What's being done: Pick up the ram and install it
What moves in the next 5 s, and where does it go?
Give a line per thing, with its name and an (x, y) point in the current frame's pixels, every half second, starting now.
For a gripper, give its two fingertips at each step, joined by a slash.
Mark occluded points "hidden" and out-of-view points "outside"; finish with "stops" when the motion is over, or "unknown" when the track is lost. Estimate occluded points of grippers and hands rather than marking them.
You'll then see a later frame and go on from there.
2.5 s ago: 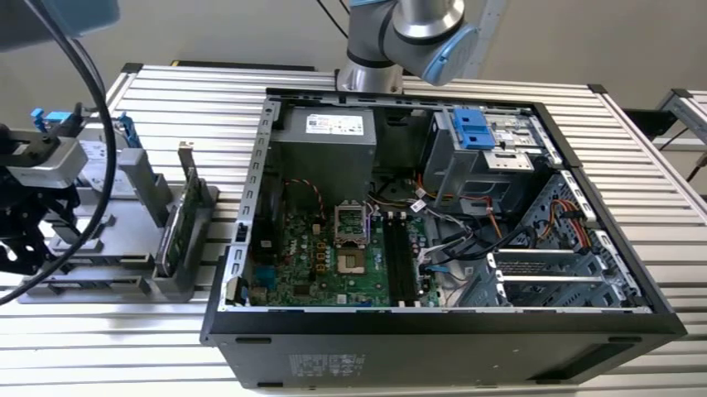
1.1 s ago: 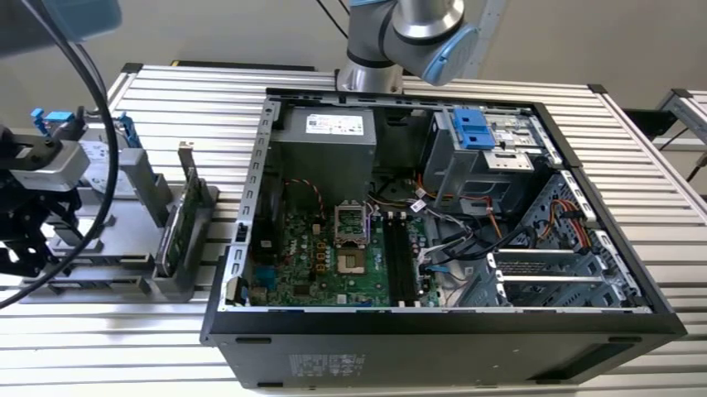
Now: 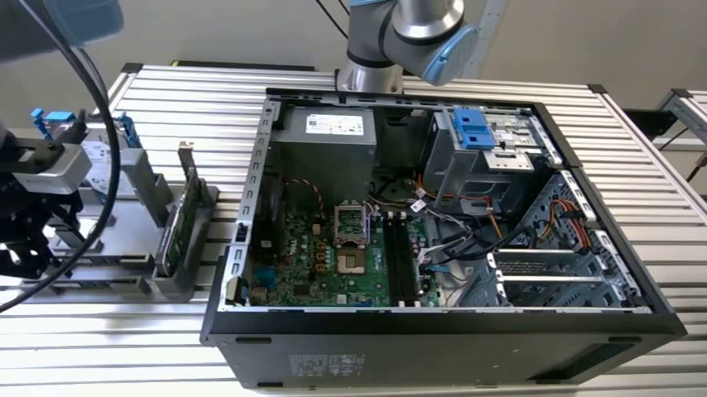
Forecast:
gripper: (47, 288)/(83, 226) (48, 289)/(84, 227) (49, 290)/(84, 228) (49, 291)/(85, 229) (50, 292)/(85, 230) (50, 292)/(86, 231) (52, 293)/(87, 232) (54, 295)/(89, 234) (56, 297)/(90, 236) stops

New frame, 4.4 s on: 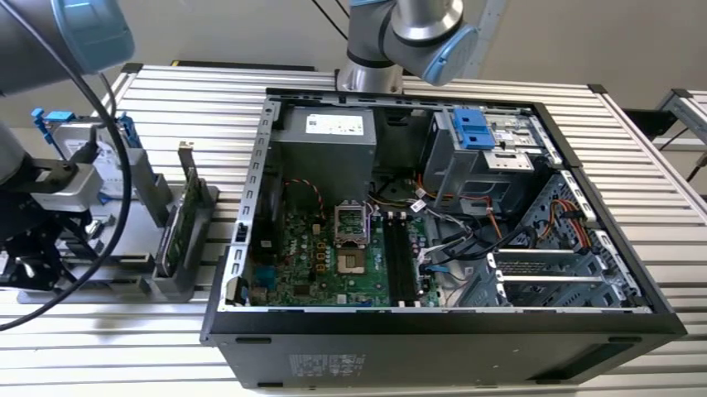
gripper: (58, 299)/(92, 238) (60, 301)/(93, 240) (62, 302)/(94, 242) (63, 304)/(95, 244) (64, 307)/(96, 246) (66, 308)/(98, 248) (66, 309)/(98, 249) (88, 282)/(88, 282) stops

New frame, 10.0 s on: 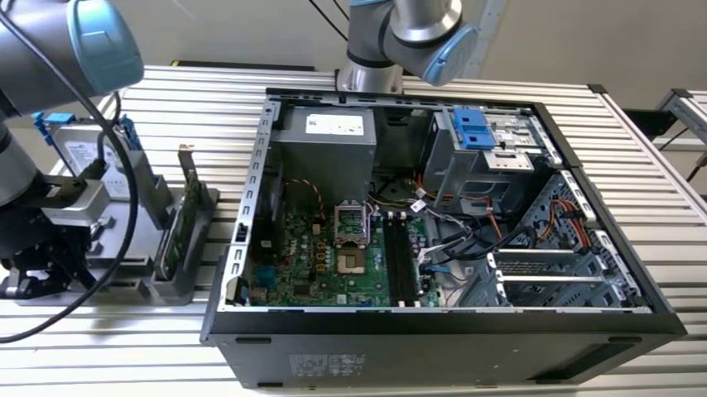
RAM stick: (82, 285) (80, 282) (78, 280) (76, 278) (74, 276) (72, 274) (69, 272) (67, 270) (64, 268) (61, 265) (59, 263)
gripper: (84, 286)/(84, 286) (81, 283)/(81, 283) (79, 280)/(79, 280) (77, 278)/(77, 278) (74, 275)/(74, 275) (71, 273)/(71, 273) (69, 271)/(69, 271) (67, 268)/(67, 268) (64, 266)/(64, 266) (61, 263)/(61, 263) (59, 261)/(59, 261)

